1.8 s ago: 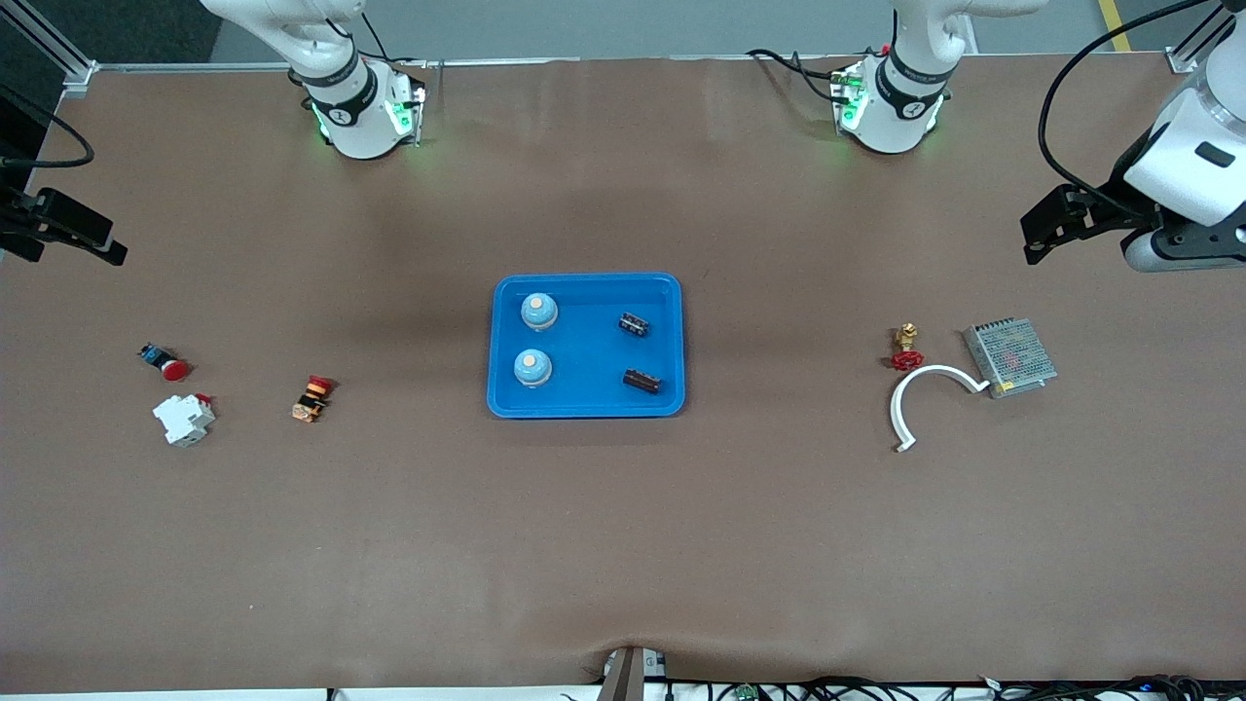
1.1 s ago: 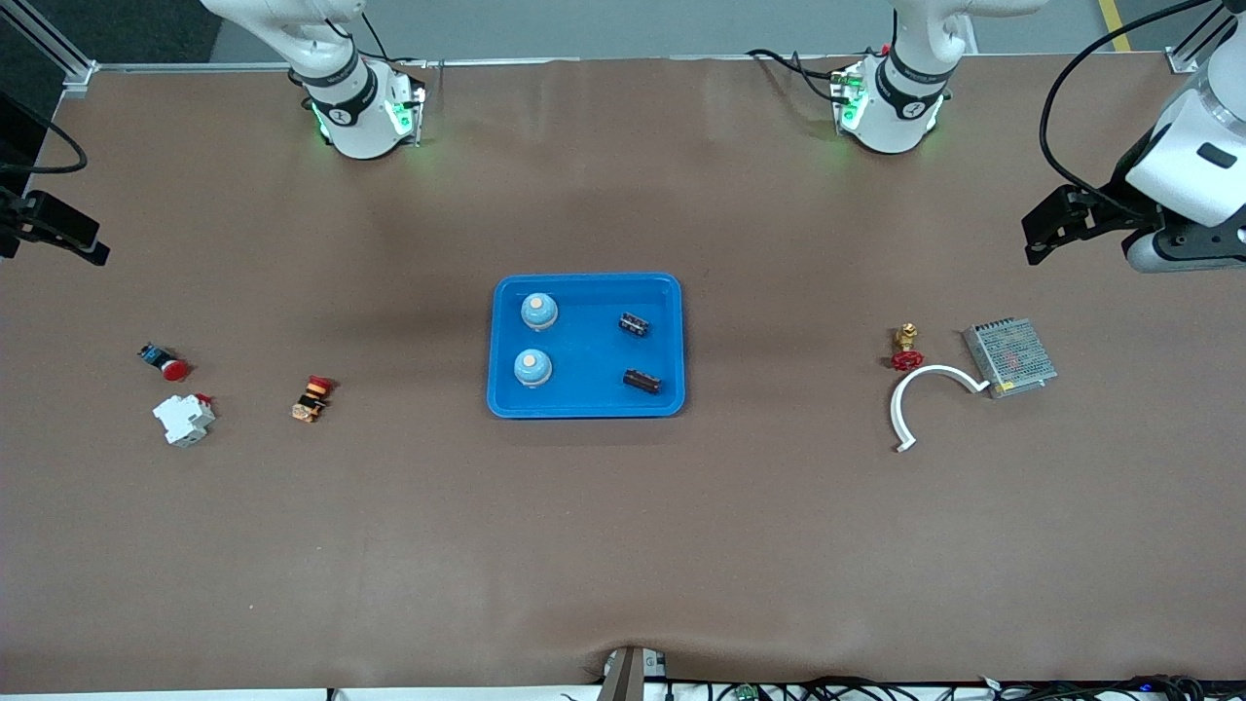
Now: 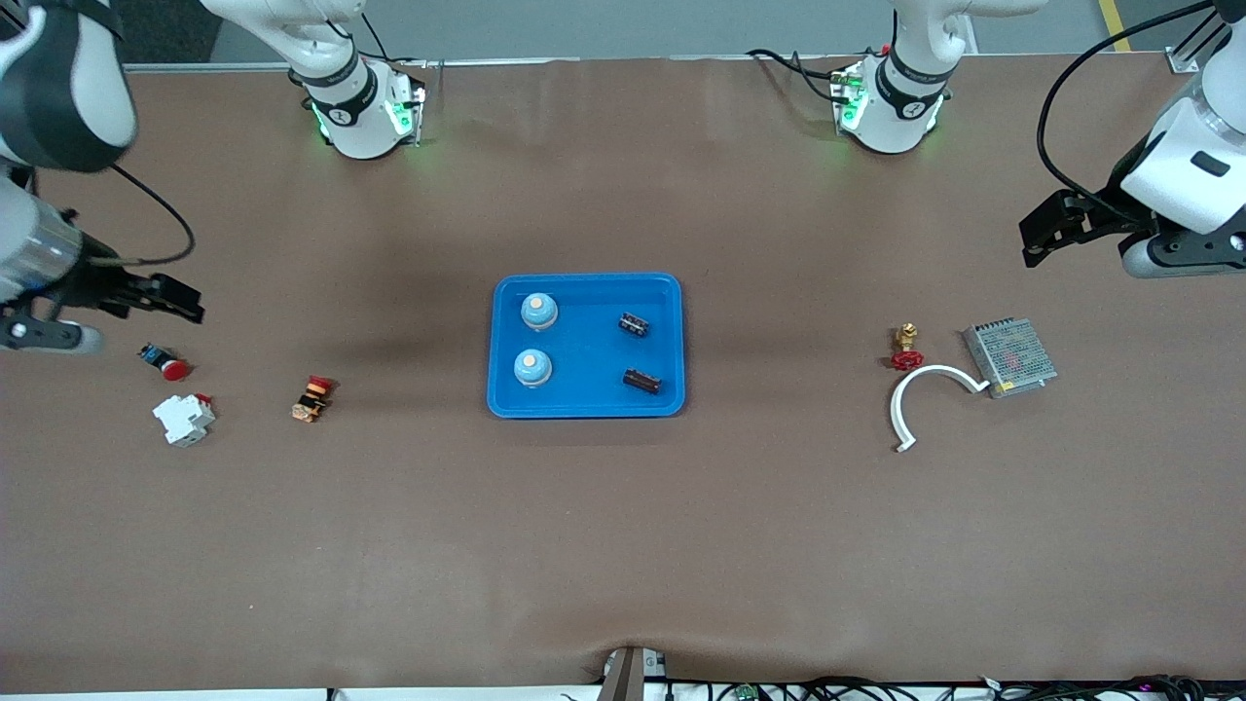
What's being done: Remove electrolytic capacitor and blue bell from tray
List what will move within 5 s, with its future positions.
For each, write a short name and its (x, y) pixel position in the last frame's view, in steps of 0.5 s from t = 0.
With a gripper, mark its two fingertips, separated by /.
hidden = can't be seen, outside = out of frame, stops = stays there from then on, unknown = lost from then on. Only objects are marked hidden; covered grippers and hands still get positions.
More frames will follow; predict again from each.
robot's left gripper: (1030, 261)/(1117, 256) (944, 278)/(1023, 281) (799, 315)/(867, 314) (686, 336)/(741, 319) (624, 347)/(664, 316) (618, 352)/(650, 316) (625, 346)/(647, 318) (633, 354)/(644, 340) (715, 394)/(730, 379) (812, 397)/(826, 384) (848, 381)/(862, 368)
robot's right gripper: (132, 314)/(200, 318) (243, 340)/(297, 350) (374, 327)/(419, 349) (454, 339)/(493, 366) (488, 355)/(525, 384) (507, 357)/(543, 386) (519, 350)/(555, 379) (521, 349)/(558, 377) (520, 350)/(556, 378) (526, 356)/(550, 375) (521, 337)/(547, 358)

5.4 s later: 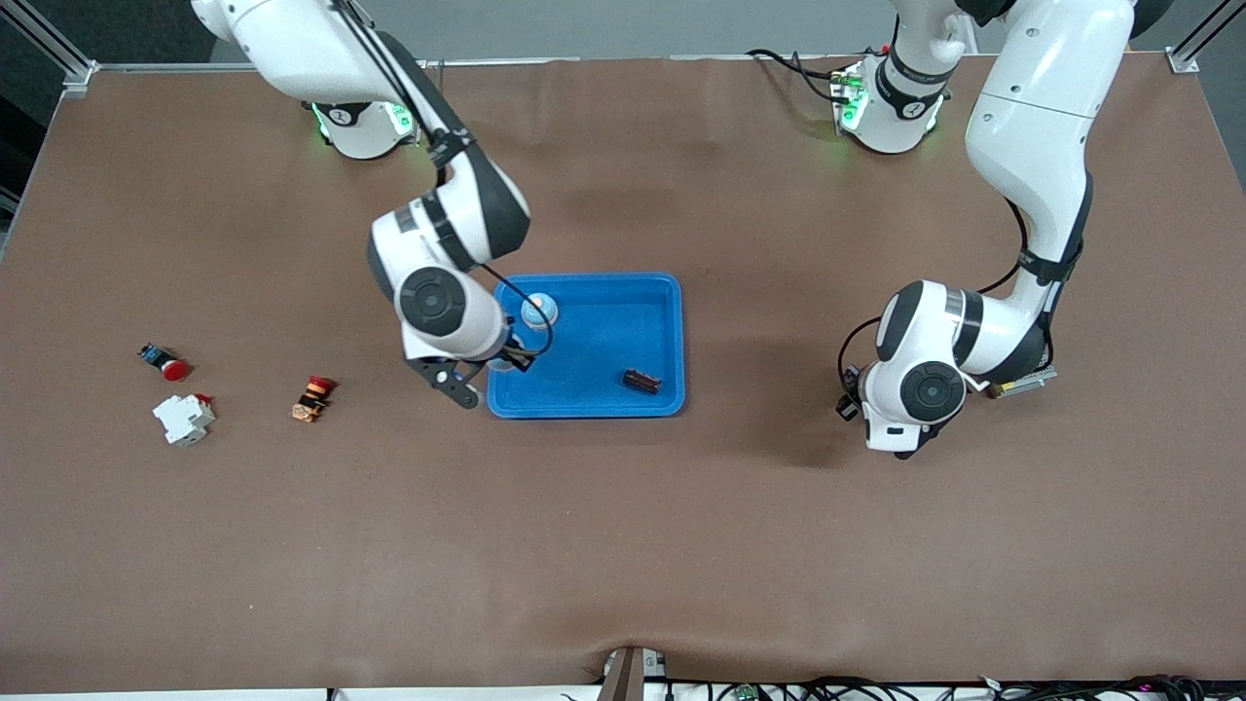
light blue bell: (504, 356) (409, 351) (418, 362) (426, 368) (434, 368) stops
robot's left gripper: (852, 391)/(866, 379) (827, 421)/(863, 386) (732, 400)/(767, 360) (666, 398)/(689, 352) (634, 402)/(653, 357) (628, 406)/(643, 361) (626, 404)/(641, 360) (626, 395)/(643, 353) (634, 382)/(640, 366) (641, 381)/(649, 365) (711, 385)/(724, 368)
robot's right gripper: (494, 334)/(522, 356) (391, 338)/(425, 354) (405, 356)/(436, 371) (419, 345)/(448, 358) (422, 354)/(450, 367) (423, 356)/(451, 369) (426, 365)/(454, 378) (416, 357)/(458, 377) (418, 338)/(461, 362) (456, 326)/(497, 353) (486, 319)/(524, 348)

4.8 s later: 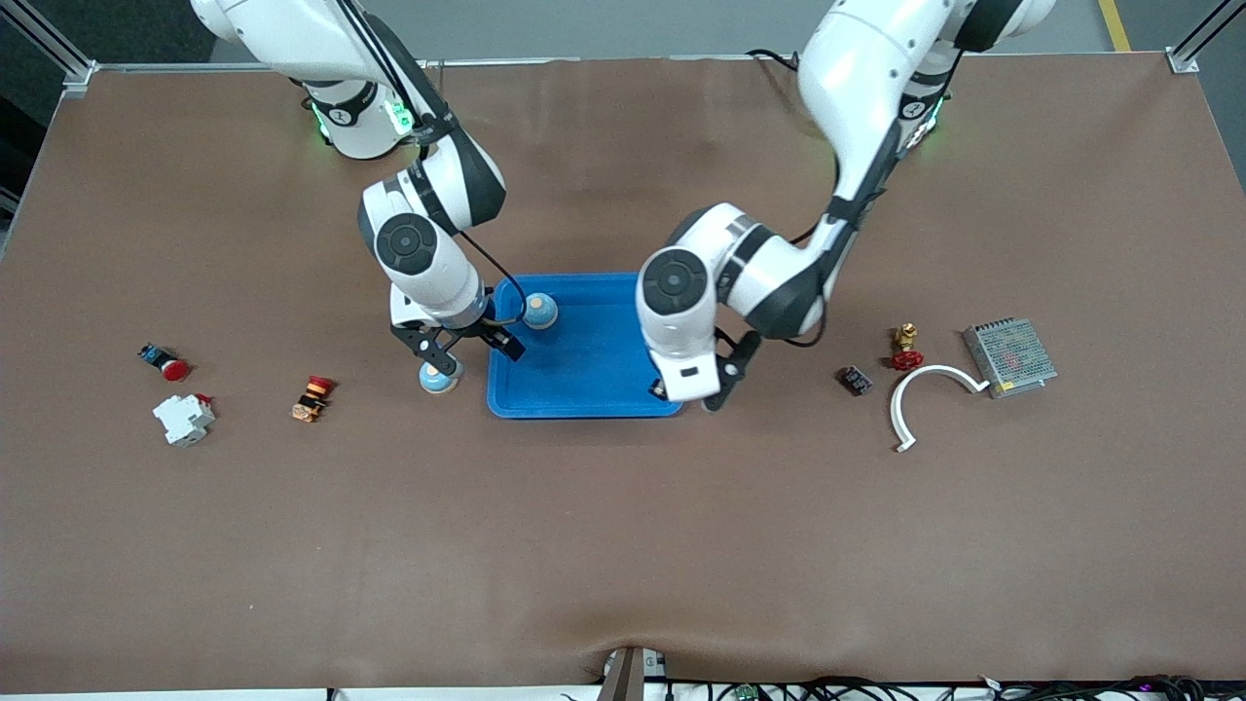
light blue bell: (539, 310) (539, 310) (539, 310) (539, 310) (539, 310) (539, 310) (535, 314) (502, 313) (467, 307) (435, 300) (403, 293)
robot's left gripper: (675, 383)/(686, 366) (788, 397)/(803, 380) (879, 407)/(897, 394) (944, 395)/(963, 386) (956, 394)/(975, 387) (954, 411)/(972, 403) (943, 418)/(960, 410) (937, 437)/(984, 416) (945, 456)/(997, 435) (962, 456)/(1018, 433) (988, 407)/(1053, 385)
robot's right gripper: (474, 325)/(512, 354) (501, 314)/(539, 342) (517, 309)/(554, 336) (522, 299)/(560, 324) (524, 295)/(562, 320) (526, 298)/(560, 320) (529, 304)/(553, 322) (493, 300)/(520, 318) (451, 300)/(481, 316) (418, 295)/(449, 307) (387, 282)/(419, 290)

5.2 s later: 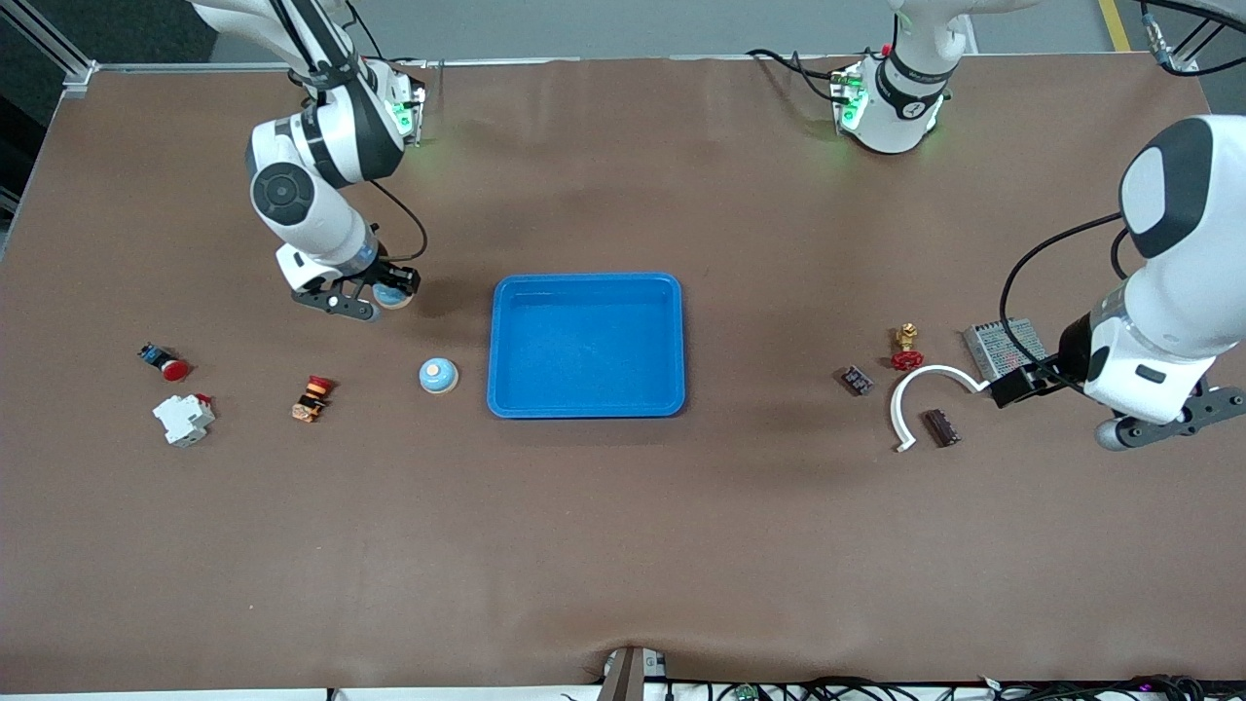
light blue bell: (391, 290) (374, 299) (366, 305) stops
robot's left gripper: (1000, 401)/(1066, 379) (1009, 382)/(1079, 361) (1010, 359)/(1082, 338) (996, 351)/(1068, 331) (1006, 311)/(1087, 300) (1030, 277)/(1112, 269) (1059, 255)/(1144, 247) (1063, 259)/(1144, 253) (1060, 244)/(1141, 239) (1051, 227)/(1132, 222) (1054, 232)/(1134, 226)
robot's right gripper: (376, 283)/(409, 291) (345, 297)/(376, 303) (353, 301)/(383, 307) (356, 303)/(386, 309) (357, 305)/(387, 311) (346, 302)/(390, 312) (332, 312)/(379, 322) (256, 322)/(308, 329) (193, 310)/(253, 317) (125, 271)/(193, 279) (55, 255)/(131, 261)

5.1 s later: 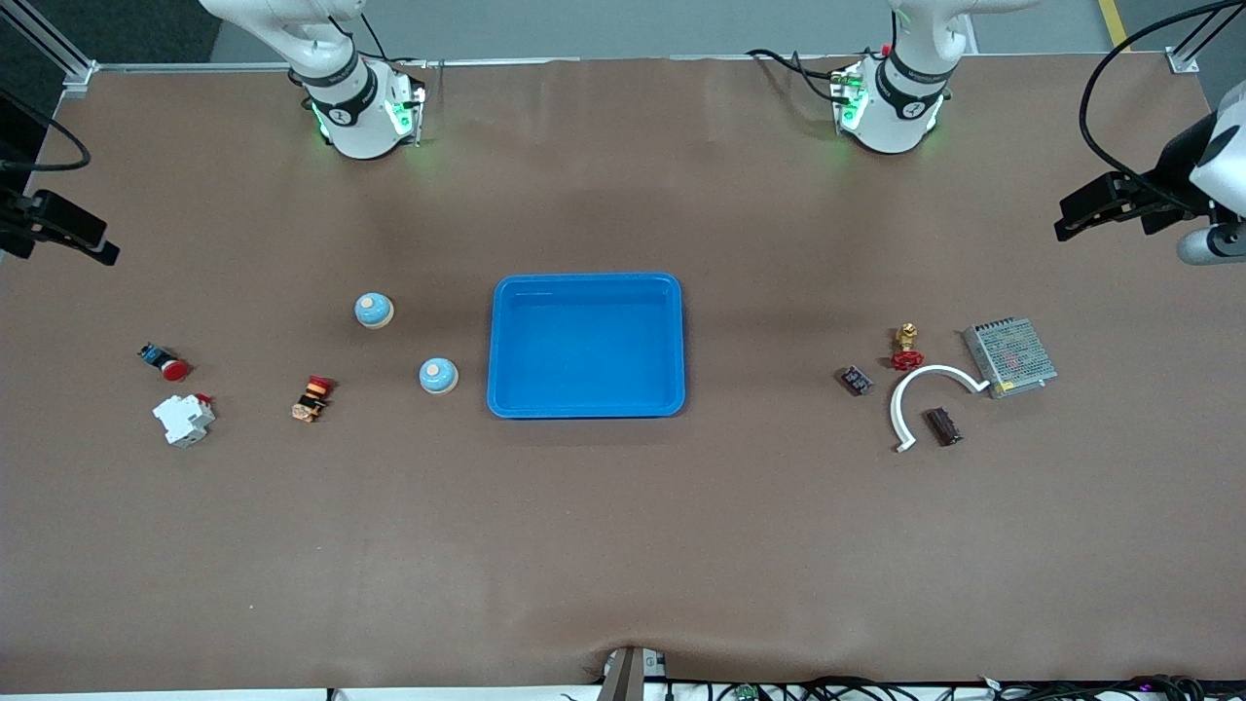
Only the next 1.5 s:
robot's left gripper: (1060, 234)/(1140, 228) (1079, 232)/(1162, 223) (1078, 222)/(1162, 216) (1063, 211)/(1147, 206)
robot's right gripper: (36, 252)/(115, 258) (3, 255)/(87, 261) (1, 265)/(87, 271) (10, 257)/(95, 262)

